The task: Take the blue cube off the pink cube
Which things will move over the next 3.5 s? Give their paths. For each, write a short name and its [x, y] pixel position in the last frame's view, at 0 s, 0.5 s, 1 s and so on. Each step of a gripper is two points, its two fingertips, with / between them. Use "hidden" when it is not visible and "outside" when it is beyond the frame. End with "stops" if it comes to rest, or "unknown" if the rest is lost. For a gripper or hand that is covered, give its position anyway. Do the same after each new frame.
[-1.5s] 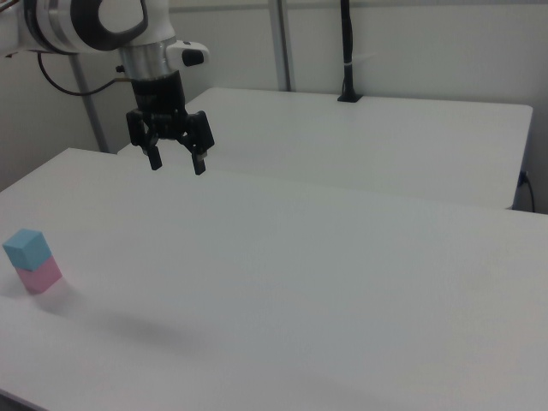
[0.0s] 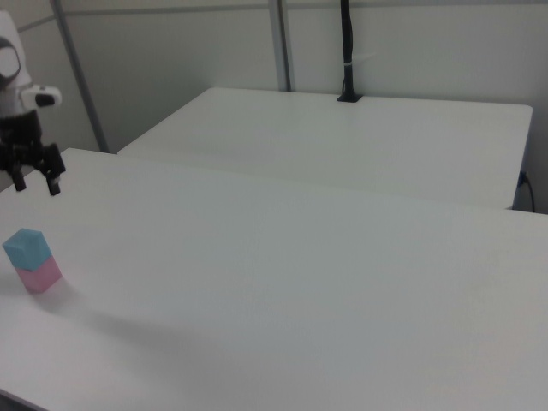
blue cube: [27, 249] [28, 248] [36, 243] [105, 209] [128, 219] [152, 228] [173, 237] [173, 237]
gripper: [56, 194]/[23, 190] [40, 239]/[8, 238] [34, 249]/[15, 248] [113, 212]/[93, 210] [182, 227]/[163, 225] [184, 236]/[162, 235] [185, 214]/[155, 211] [153, 164]/[123, 161]

